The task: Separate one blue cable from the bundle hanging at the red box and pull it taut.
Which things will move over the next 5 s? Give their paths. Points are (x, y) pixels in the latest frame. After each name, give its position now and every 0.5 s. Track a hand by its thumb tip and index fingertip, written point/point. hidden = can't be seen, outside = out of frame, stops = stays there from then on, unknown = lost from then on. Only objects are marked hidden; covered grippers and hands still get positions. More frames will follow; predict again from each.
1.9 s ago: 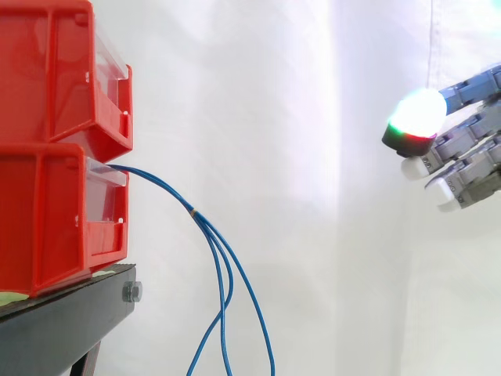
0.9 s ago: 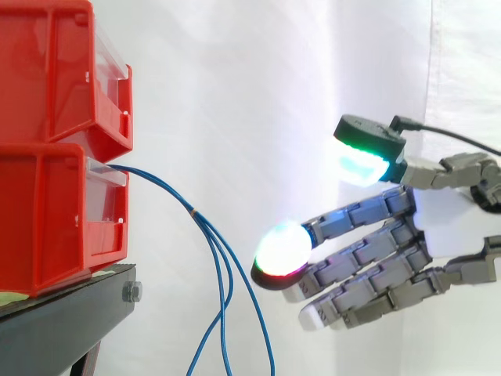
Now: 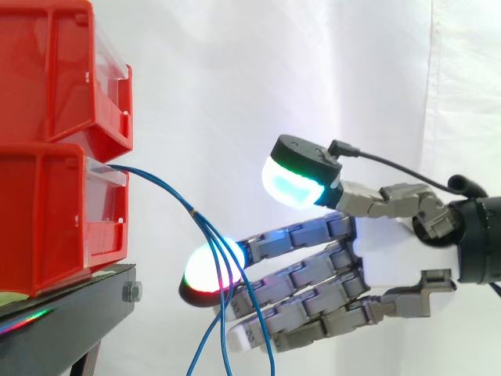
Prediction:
blue cable bundle: (218, 249) (218, 249) (218, 249) (218, 249) (218, 249) (218, 249) (221, 247) (224, 246) (231, 241) (243, 231) (250, 227)
five-fingered robot hand: (285, 183)/(209, 270) (248, 207)/(168, 295) (250, 199)/(158, 298) (256, 199)/(159, 292) (262, 199)/(160, 287) (266, 197)/(162, 280) (265, 190)/(164, 268) (265, 182)/(166, 255) (263, 169)/(170, 240) (261, 152)/(178, 226) (264, 154)/(188, 223)

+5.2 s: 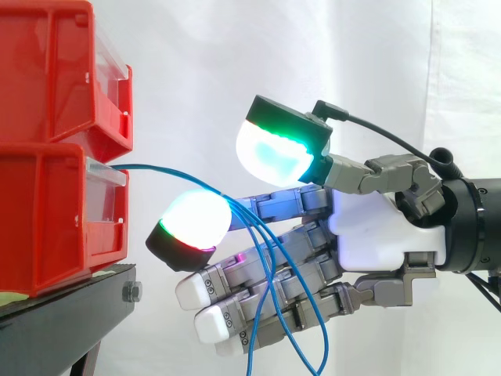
blue cable bundle: (252, 226) (248, 233) (246, 235) (238, 243) (238, 243) (238, 244) (240, 244) (241, 242) (245, 237) (251, 230) (256, 224)
five-fingered robot hand: (265, 154)/(192, 222) (261, 180)/(202, 236) (254, 181)/(200, 240) (252, 185)/(194, 242) (252, 178)/(189, 248) (257, 191)/(189, 257) (262, 204)/(194, 267) (263, 201)/(199, 262) (268, 190)/(204, 249) (275, 177)/(209, 238) (279, 168)/(209, 228)

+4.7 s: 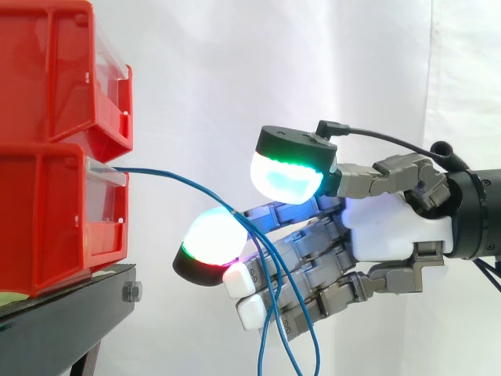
blue cable bundle: (252, 230) (259, 219) (265, 215) (270, 212) (274, 212) (271, 221) (274, 223) (277, 221) (280, 217) (279, 213) (279, 210)
five-fingered robot hand: (277, 177)/(211, 239) (281, 163)/(207, 221) (287, 168)/(215, 219) (294, 179)/(228, 222) (299, 190)/(239, 228) (301, 201)/(246, 244) (305, 212)/(252, 246) (314, 201)/(254, 245) (315, 209)/(257, 241) (321, 221)/(258, 239) (328, 227)/(259, 238)

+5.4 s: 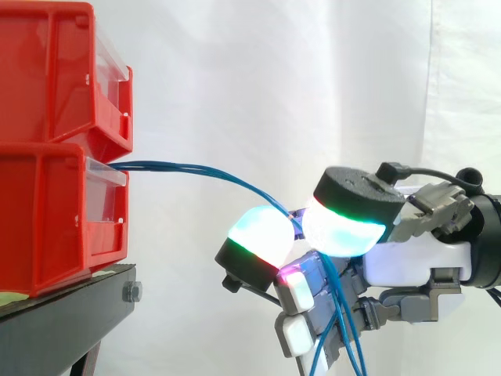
blue cable bundle: (282, 209) (284, 207) (286, 206) (288, 205) (289, 203) (291, 205) (292, 209) (292, 211) (291, 211) (289, 206) (291, 203)
five-fingered robot hand: (333, 228)/(261, 237) (319, 202)/(266, 235) (319, 192)/(269, 235) (322, 186)/(270, 235) (320, 193)/(274, 233) (317, 191)/(274, 235) (304, 185)/(273, 237) (308, 190)/(273, 238) (311, 193)/(272, 238) (323, 203)/(272, 235) (326, 199)/(275, 232)

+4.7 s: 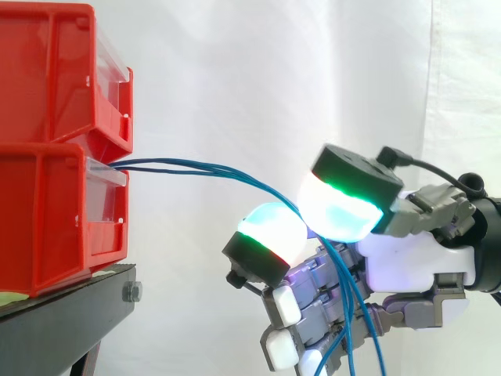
blue cable bundle: (288, 203) (293, 203) (297, 202) (297, 200) (296, 193) (299, 192) (296, 199) (296, 206) (298, 210) (299, 201) (296, 199)
five-fingered robot hand: (330, 208)/(272, 233) (323, 193)/(276, 231) (318, 182)/(280, 230) (323, 186)/(282, 228) (335, 191)/(287, 224) (333, 183)/(287, 222) (330, 181)/(283, 229) (324, 186)/(281, 236) (323, 193)/(284, 237) (330, 189)/(284, 229) (330, 192)/(285, 228)

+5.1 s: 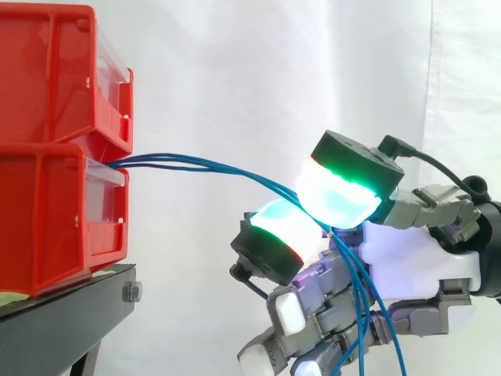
blue cable bundle: (295, 199) (282, 218) (275, 223) (258, 237) (252, 249) (275, 237) (282, 227) (279, 232) (285, 217) (291, 210) (295, 209)
five-fingered robot hand: (330, 193)/(286, 229) (312, 207)/(265, 244) (311, 221)/(260, 251) (308, 262)/(243, 271) (312, 280)/(233, 290) (323, 203)/(254, 262) (295, 199)/(257, 248) (313, 206)/(254, 253) (324, 213)/(266, 244) (337, 215)/(274, 239) (346, 215)/(278, 237)

